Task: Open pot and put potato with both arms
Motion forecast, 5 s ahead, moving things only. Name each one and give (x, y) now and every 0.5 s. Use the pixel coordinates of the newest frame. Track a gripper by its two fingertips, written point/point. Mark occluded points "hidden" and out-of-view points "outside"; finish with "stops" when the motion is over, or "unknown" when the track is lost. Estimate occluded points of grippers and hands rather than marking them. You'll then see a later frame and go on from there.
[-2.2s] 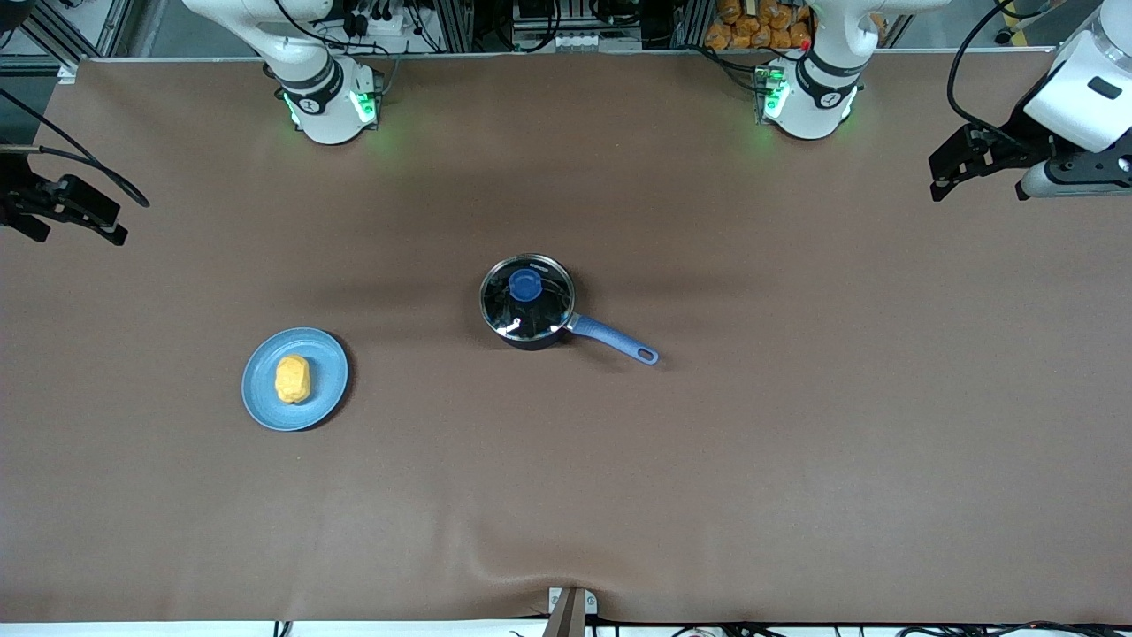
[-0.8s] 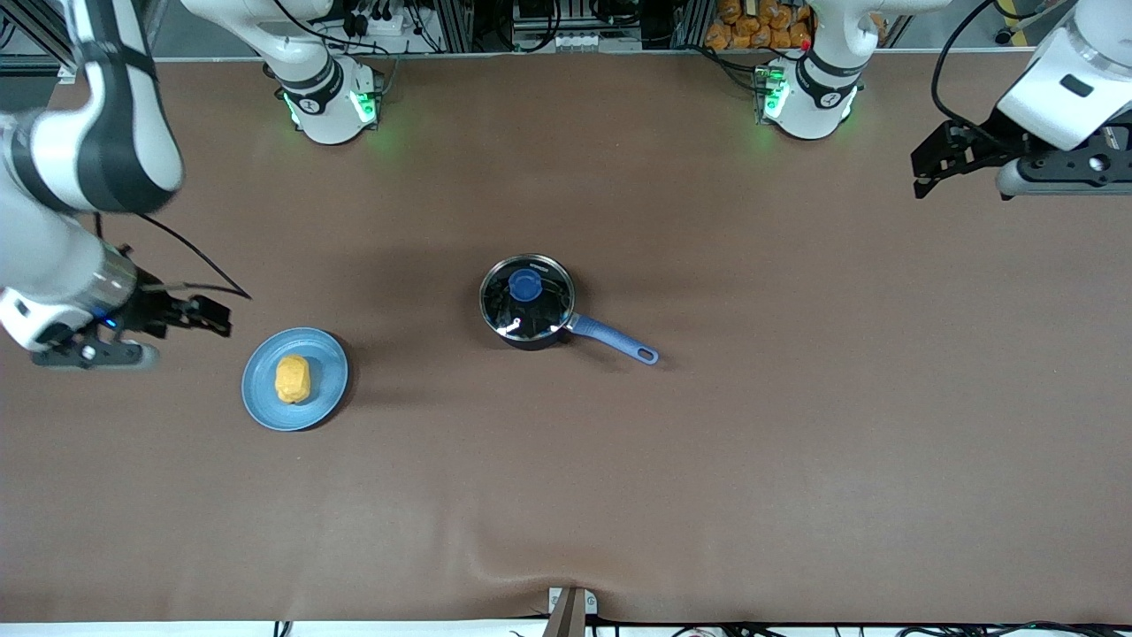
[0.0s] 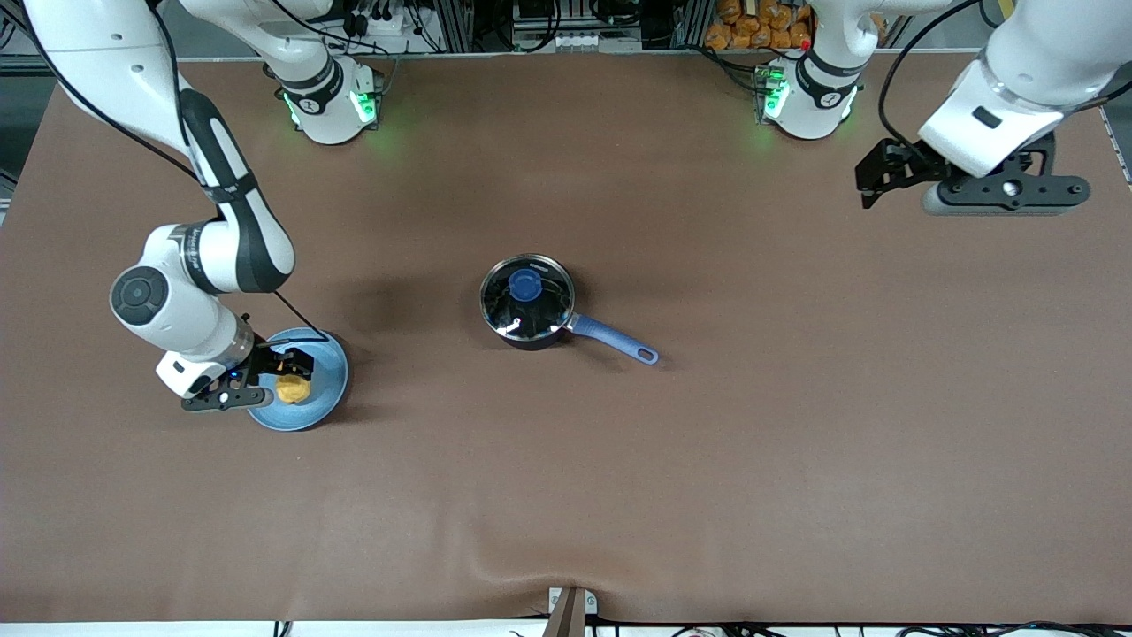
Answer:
yellow potato: (294, 379) (294, 379) (294, 379) (291, 378) (283, 374) (284, 365) (294, 359) (303, 359) (321, 358) (349, 354) (383, 349)
robot's left gripper: (866, 204)/(942, 204) (778, 239)/(849, 237) (680, 254)/(747, 251) (611, 267)/(675, 266) (593, 261)/(655, 260) (593, 261)/(655, 260) (593, 261)/(655, 260) (591, 261)/(653, 259) (534, 276)/(591, 274) (520, 283)/(576, 281) (508, 291)/(561, 289)
robot's right gripper: (256, 381)/(305, 376) (268, 388)/(315, 383) (273, 389)/(314, 385) (280, 390)/(308, 387) (269, 388)/(298, 385) (272, 376)/(301, 373) (278, 371)/(308, 367) (288, 370)/(318, 366) (305, 368)/(335, 365) (335, 363)/(365, 362) (370, 355)/(400, 354)

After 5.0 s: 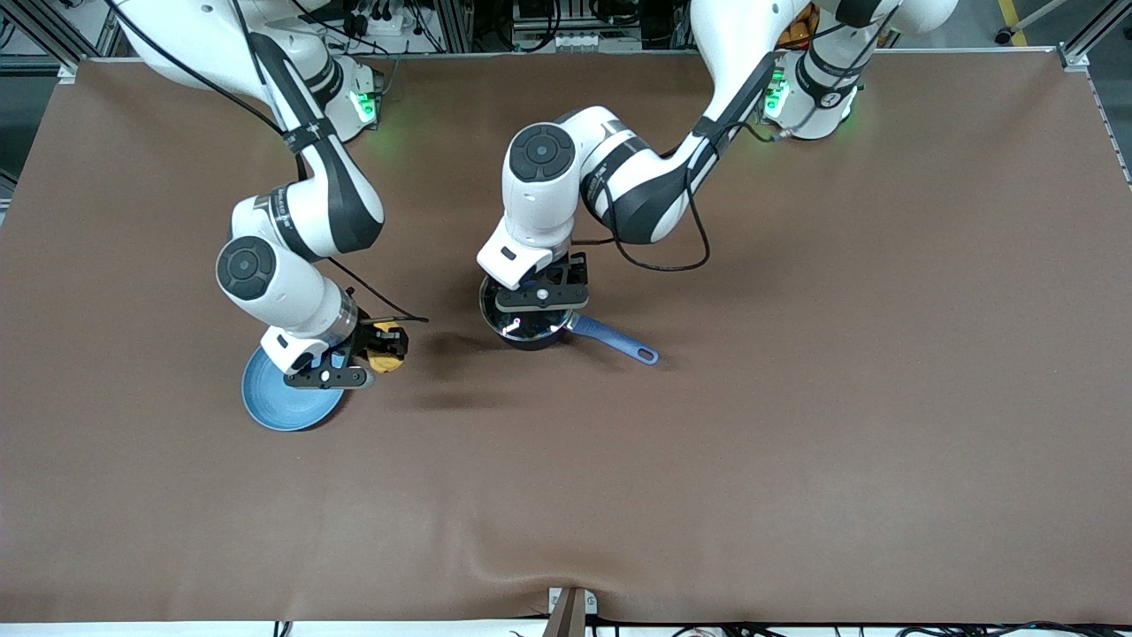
yellow potato: (384, 349) (391, 347) (398, 343) (400, 339) (401, 337) (407, 334) (433, 327) (477, 316) (521, 305) hidden hidden
glass lid with blue knob: (527, 297) (527, 297) (527, 297) (528, 296) (528, 296) (534, 298) (573, 311) (667, 333) (761, 355) (815, 379) (824, 381)
robot's left gripper: (508, 291)/(561, 289) (502, 291)/(554, 287) (501, 289)/(550, 284) (506, 291)/(546, 287) (509, 292)/(541, 288) (505, 294)/(537, 291) (550, 301)/(586, 294) (646, 320)/(685, 310) (753, 358)/(790, 348) (821, 389)/(855, 381) (816, 388)/(849, 381)
robot's right gripper: (370, 355)/(400, 355) (379, 356)/(409, 355) (381, 350)/(411, 350) (385, 349)/(415, 349) (385, 345)/(415, 346) (393, 344)/(423, 346) (414, 336)/(444, 338) (478, 303)/(509, 305) (509, 302)/(538, 303) (515, 310)/(543, 310) (519, 314)/(546, 314)

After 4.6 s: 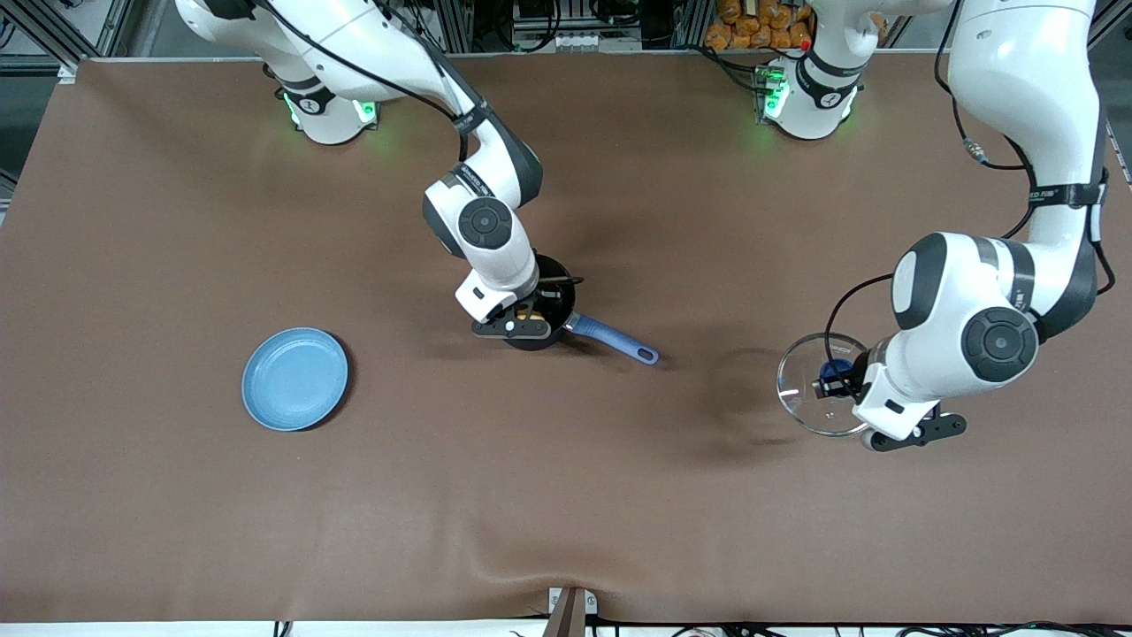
glass lid with blue knob: (828, 384) (823, 379) (833, 362) (840, 347) (822, 345) (814, 349) stops
robot's left gripper: (823, 390)/(856, 383) (817, 387)/(850, 379) (811, 374)/(843, 365) (842, 351)/(871, 343) (819, 346)/(847, 341) (817, 349)/(849, 342) (873, 377)/(920, 366) (937, 378)/(992, 365) (961, 373)/(1023, 366) (957, 315)/(1029, 313) (937, 249)/(1011, 247)
robot's right gripper: (516, 314)/(544, 314) (520, 314)/(547, 314) (511, 315)/(551, 317) (507, 308)/(554, 311) (464, 302)/(514, 308) (360, 323)/(414, 331) (255, 328)/(311, 335) (185, 298)/(244, 302) (140, 234)/(205, 236) (134, 219)/(199, 222) (134, 219)/(200, 222)

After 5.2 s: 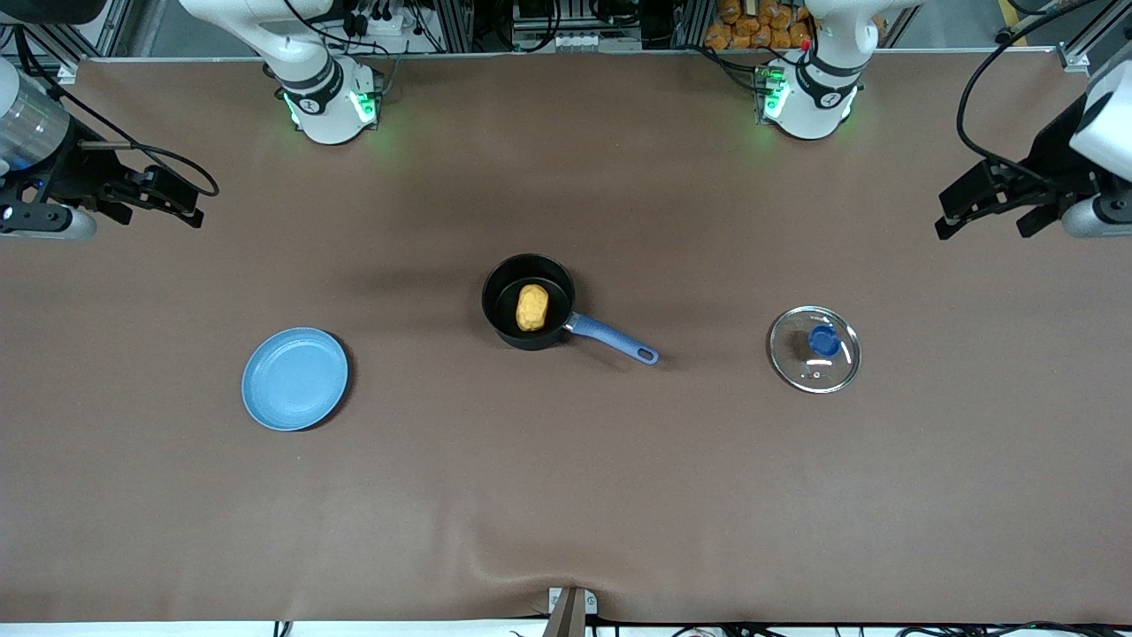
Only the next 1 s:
robot's left gripper: (939, 234)/(1015, 231) (944, 215)/(1018, 209) (938, 186)/(1011, 179)

